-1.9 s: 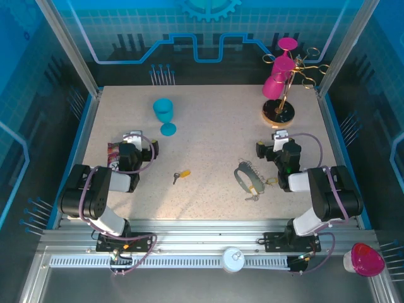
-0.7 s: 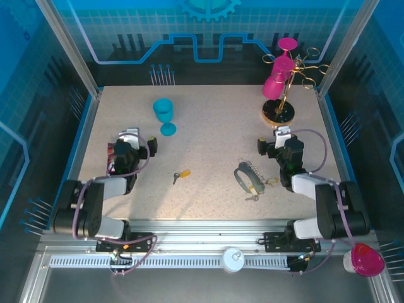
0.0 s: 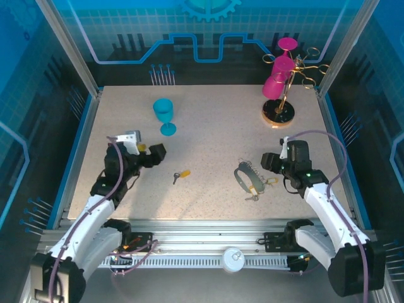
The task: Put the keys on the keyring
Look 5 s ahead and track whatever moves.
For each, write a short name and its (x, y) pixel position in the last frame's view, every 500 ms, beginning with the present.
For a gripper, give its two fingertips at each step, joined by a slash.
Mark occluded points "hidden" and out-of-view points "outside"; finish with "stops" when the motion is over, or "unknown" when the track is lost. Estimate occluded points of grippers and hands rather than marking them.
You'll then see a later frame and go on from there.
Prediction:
metal keyring holder with tagged keys: (251, 180) (251, 180) (251, 180) (251, 180) (251, 180) (249, 180) (238, 180) (234, 181) (233, 181) (228, 186) (226, 191)
robot's left gripper: (146, 146)/(163, 145) (187, 172)/(203, 174) (206, 174)/(223, 175) (205, 172)/(222, 173) (202, 172)/(219, 172) (198, 171)/(215, 170) (196, 172)/(214, 171) (195, 172)/(213, 172) (195, 174)/(213, 173) stops
robot's right gripper: (265, 158)/(277, 160) (262, 167)/(269, 169) (267, 182)/(271, 184) (264, 183)/(266, 184) (252, 187)/(252, 187) (262, 179)/(270, 181) (245, 184)/(252, 185) (242, 179)/(249, 179) (236, 184)/(242, 183) (232, 177)/(233, 177) (230, 175)/(234, 174)

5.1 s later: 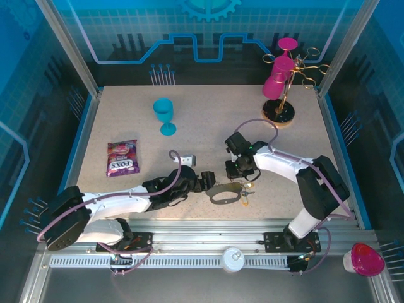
robot's left gripper: (195, 177)/(212, 176) (194, 175)/(211, 174) (194, 175)/(211, 174) (192, 176)/(209, 175) (190, 176)/(208, 175) (189, 175)/(206, 174) (188, 175)/(206, 174) (184, 175)/(202, 174) stops
robot's right gripper: (231, 175)/(234, 174) (239, 180)/(244, 180) (236, 181)/(243, 183) (235, 180)/(241, 184) (230, 174)/(236, 177) (236, 171)/(242, 172) (230, 172)/(235, 172) (229, 175)/(232, 174) (232, 180)/(234, 177) stops

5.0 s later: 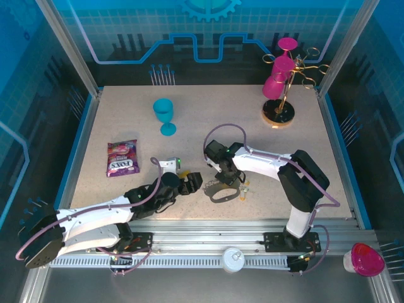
metal keyring holder with tagged keys: (225, 189) (225, 188) (225, 187) (224, 184) (222, 181) (217, 179) (214, 178) (212, 180) (214, 179) (213, 177) (213, 176)
robot's left gripper: (182, 177)/(199, 175) (182, 177)/(199, 175) (182, 177)/(199, 175) (182, 177)/(199, 175) (182, 177)/(199, 175) (181, 175)/(199, 176) (193, 161)/(203, 172) (204, 163)/(209, 177) (209, 168)/(212, 182) (211, 171)/(213, 183) (211, 175)/(212, 186)
robot's right gripper: (229, 179)/(231, 176) (229, 180)/(231, 176) (228, 178)/(231, 175) (229, 176)/(231, 174) (228, 174)/(228, 174) (225, 169)/(225, 169) (220, 168)/(220, 168) (217, 168)/(217, 168) stops

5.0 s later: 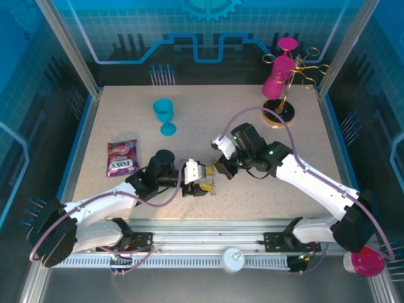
metal keyring holder with tagged keys: (213, 175) (211, 177) (211, 170) (211, 173) (210, 172) (206, 173) (199, 174) (201, 174) (201, 175) (201, 178) (202, 180)
robot's left gripper: (211, 175)/(213, 187) (202, 165)/(205, 175) (201, 149)/(202, 158) (201, 163)/(201, 168) (202, 162)/(202, 168) (203, 160)/(203, 168) (203, 162)/(203, 165) (202, 165)/(202, 165) (202, 163)/(202, 163) (201, 165)/(201, 165) (203, 168)/(203, 168)
robot's right gripper: (215, 166)/(215, 166) (214, 168)/(214, 168) (213, 163)/(213, 163) (212, 164)/(212, 163) (210, 161)/(210, 161) (207, 163)/(207, 163) (205, 163)/(205, 163) (205, 165)/(206, 158) (212, 167)/(214, 160) (214, 168)/(216, 160) (209, 173)/(209, 167)

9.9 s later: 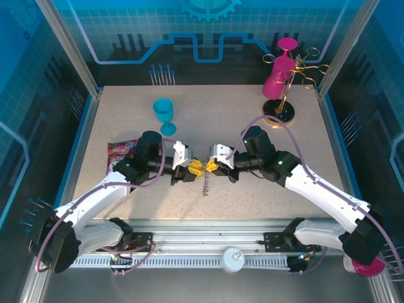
robot's left gripper: (204, 169)/(204, 174) (203, 172)/(203, 173) (204, 172)/(204, 172) (204, 168)/(204, 169) (205, 166)/(205, 166) (205, 165)/(205, 165) (203, 165)/(203, 169) (202, 170)/(202, 170) (201, 171)/(201, 171) (201, 167)/(201, 167) (202, 167)/(202, 167)

